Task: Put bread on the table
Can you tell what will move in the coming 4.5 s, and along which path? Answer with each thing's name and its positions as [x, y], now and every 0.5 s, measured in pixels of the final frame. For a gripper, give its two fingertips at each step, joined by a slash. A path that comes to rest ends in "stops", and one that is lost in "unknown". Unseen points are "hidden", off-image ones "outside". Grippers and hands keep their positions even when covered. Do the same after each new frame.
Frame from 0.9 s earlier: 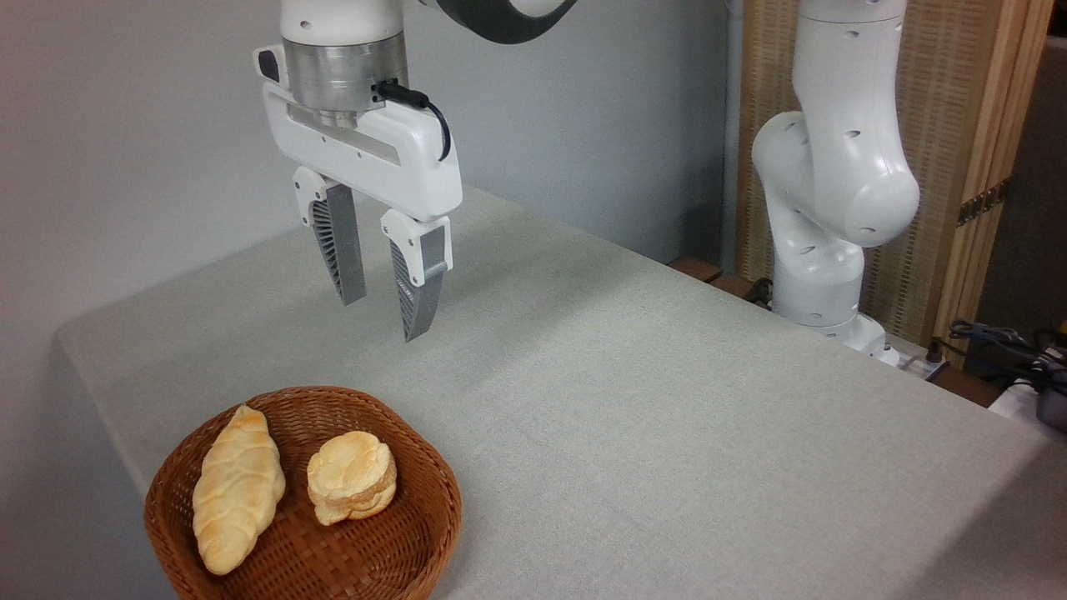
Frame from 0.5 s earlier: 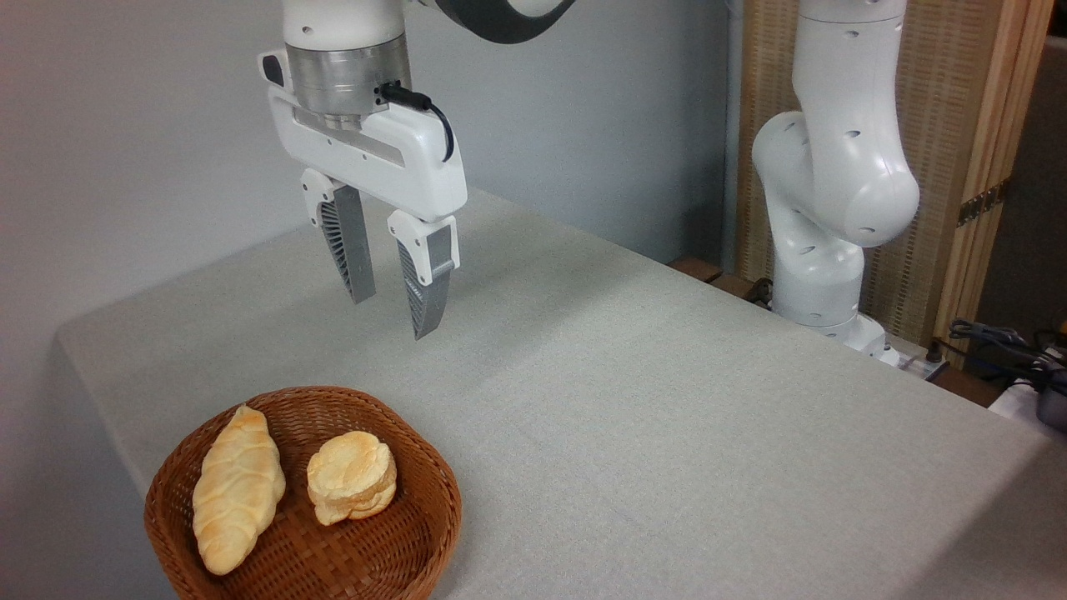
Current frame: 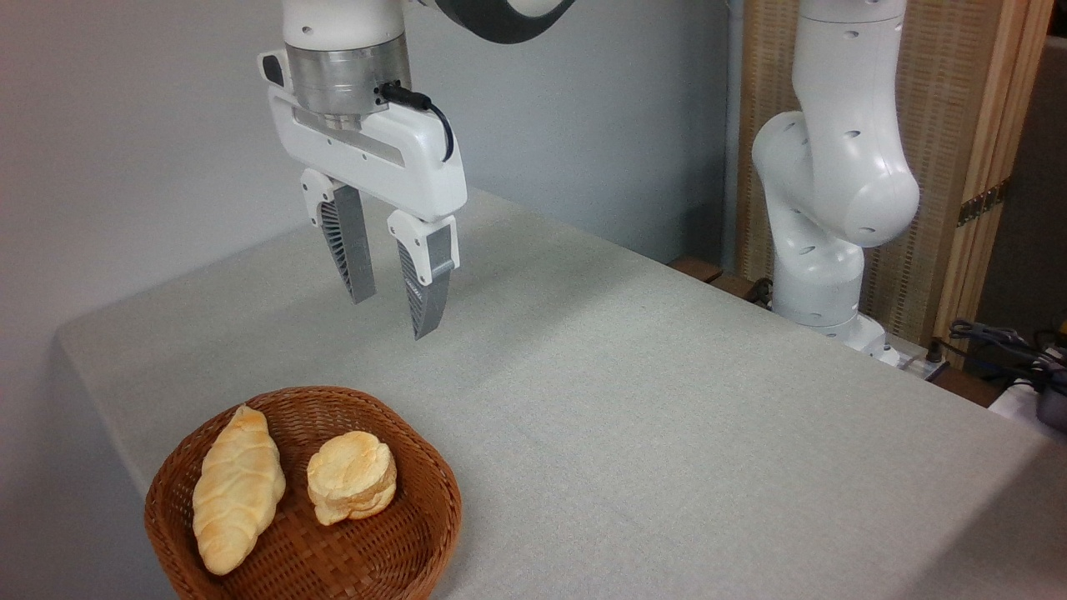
round bread bun: [352, 477] [352, 477] [352, 477] [352, 477] [349, 475] [347, 475] [327, 448] [401, 407] [469, 394] [482, 413]
robot gripper: [365, 298]/[427, 335] [354, 298]/[411, 335] [343, 331]/[392, 373] [336, 405]/[378, 456] [331, 445]/[371, 495] [330, 450]/[367, 497] [314, 423]/[341, 459] [384, 385]/[416, 413] [439, 368]/[481, 396] [438, 377]/[487, 412]

